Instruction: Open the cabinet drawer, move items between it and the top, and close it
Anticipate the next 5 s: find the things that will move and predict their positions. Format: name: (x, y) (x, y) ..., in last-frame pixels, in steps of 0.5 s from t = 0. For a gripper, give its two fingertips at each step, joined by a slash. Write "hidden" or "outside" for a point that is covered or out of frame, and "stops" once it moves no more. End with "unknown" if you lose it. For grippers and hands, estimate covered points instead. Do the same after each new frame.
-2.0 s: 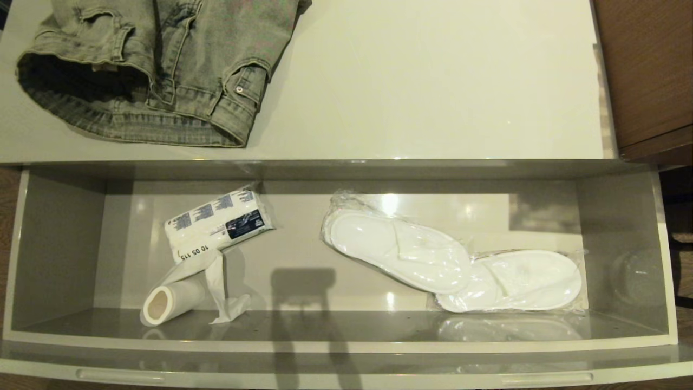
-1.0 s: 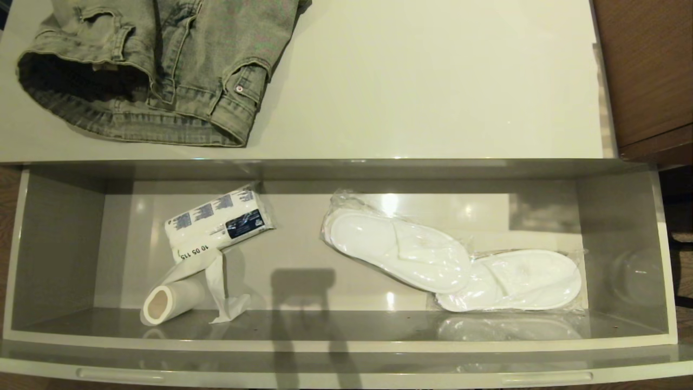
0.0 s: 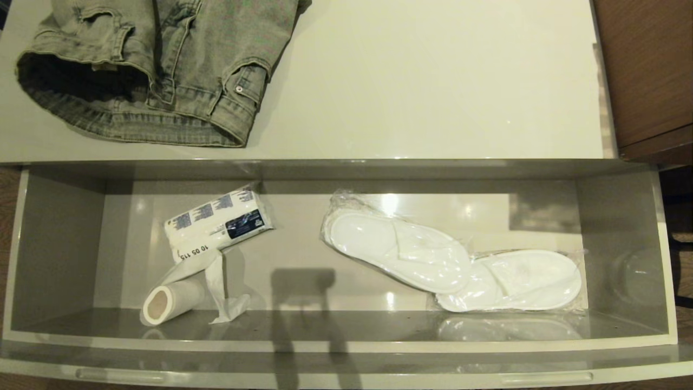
white cabinet drawer: (342, 272) (342, 272) (342, 272) (342, 272) (342, 272) (342, 272) (343, 270) (344, 228) (345, 186) stops
robot's left gripper: outside outside outside outside outside outside outside (174, 287)/(176, 287) (197, 217)/(199, 217) (167, 233)/(170, 233) (29, 309)/(32, 308)

